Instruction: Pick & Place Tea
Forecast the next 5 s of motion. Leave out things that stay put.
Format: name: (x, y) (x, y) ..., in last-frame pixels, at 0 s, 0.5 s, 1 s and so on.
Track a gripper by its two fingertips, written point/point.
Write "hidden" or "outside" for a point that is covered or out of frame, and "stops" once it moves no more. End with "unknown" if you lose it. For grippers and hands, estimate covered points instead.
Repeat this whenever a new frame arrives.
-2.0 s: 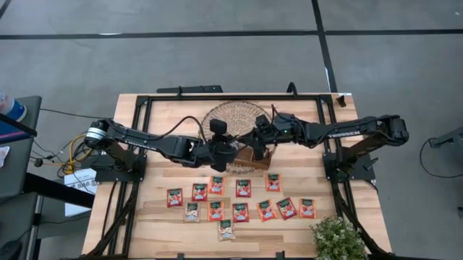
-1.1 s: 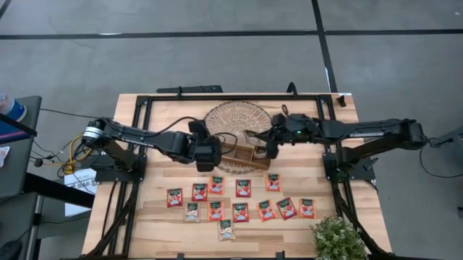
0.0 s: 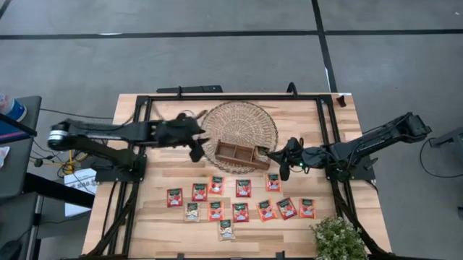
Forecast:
robot's left gripper: (205, 132)/(209, 139) (187, 126)/(190, 132) (186, 127)/(189, 133) (186, 128)/(189, 134) stops

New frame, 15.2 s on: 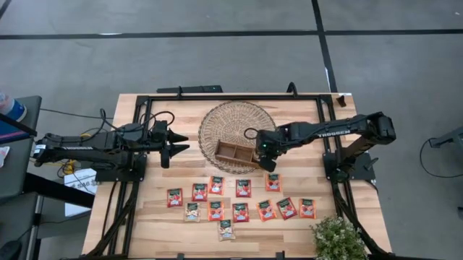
robot's left gripper: (189, 139)/(190, 146) (189, 139)/(190, 146) (189, 139)/(190, 146) (189, 139)/(190, 145) (189, 140)/(190, 145) (196, 148)/(197, 153) (183, 170)/(187, 176) (182, 189)/(185, 196) (187, 198)/(188, 206) stops
robot's right gripper: (266, 153)/(266, 153) (266, 154)/(266, 154) (269, 157)/(271, 154) (281, 164)/(283, 159) (289, 173)/(291, 169) (295, 139)/(296, 135) (299, 144)/(299, 140) stops

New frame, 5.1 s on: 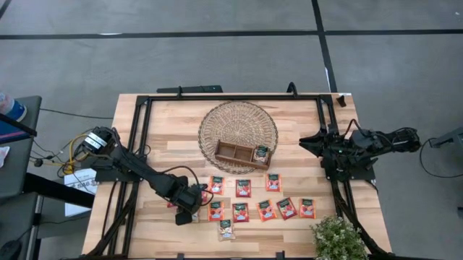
robot's left gripper: (188, 201)/(189, 209) (189, 203)/(189, 206) (189, 207)/(189, 207) (190, 207)/(190, 207) (190, 207)/(190, 207) (189, 208)/(190, 213) (192, 207)/(193, 213) (191, 210)/(193, 216) (192, 213)/(192, 214) (192, 210)/(192, 210) (192, 202)/(192, 202)

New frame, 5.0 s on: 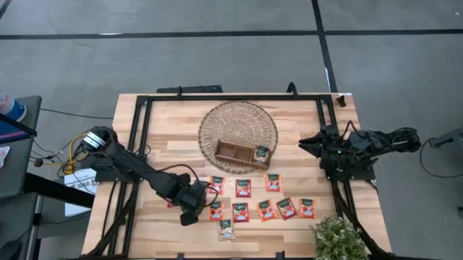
robot's left gripper: (192, 202)/(192, 202) (213, 173)/(213, 173) (235, 151)/(235, 151) (237, 145)/(237, 145) (235, 146)/(235, 146) (235, 146)/(235, 146) (237, 149)/(237, 149) (238, 149)/(238, 149) (238, 144)/(238, 144) (239, 142)/(239, 143) (235, 135)/(235, 143)
robot's right gripper: (298, 145)/(298, 142) (288, 153)/(287, 149) (268, 154)/(268, 148) (249, 149)/(250, 143) (240, 148)/(241, 142) (241, 147)/(241, 144) (241, 147)/(241, 147) (242, 147)/(242, 147) (243, 144)/(243, 144) stops

